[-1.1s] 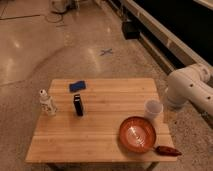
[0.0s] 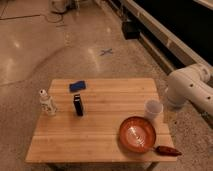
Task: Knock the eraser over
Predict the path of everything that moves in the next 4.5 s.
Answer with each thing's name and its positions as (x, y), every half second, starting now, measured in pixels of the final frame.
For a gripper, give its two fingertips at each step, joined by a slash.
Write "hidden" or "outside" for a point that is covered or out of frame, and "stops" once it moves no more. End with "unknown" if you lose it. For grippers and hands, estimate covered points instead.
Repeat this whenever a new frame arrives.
black eraser: (78, 105) (78, 105) (78, 105) (78, 105) (78, 105) (78, 105) (78, 105) (78, 105) (78, 105) (69, 109)
white spray bottle: (48, 104) (48, 104) (48, 104) (48, 104) (48, 104) (48, 104) (48, 104) (48, 104) (48, 104) (43, 103)
robot's right gripper: (163, 121)/(158, 101) (163, 121)/(158, 101) (163, 121)/(158, 101) (158, 118)/(153, 99) (142, 122)/(133, 104) (122, 123)/(112, 106) (108, 118)/(99, 102) (98, 115)/(89, 101) (89, 115)/(79, 102) (81, 114)/(71, 101)

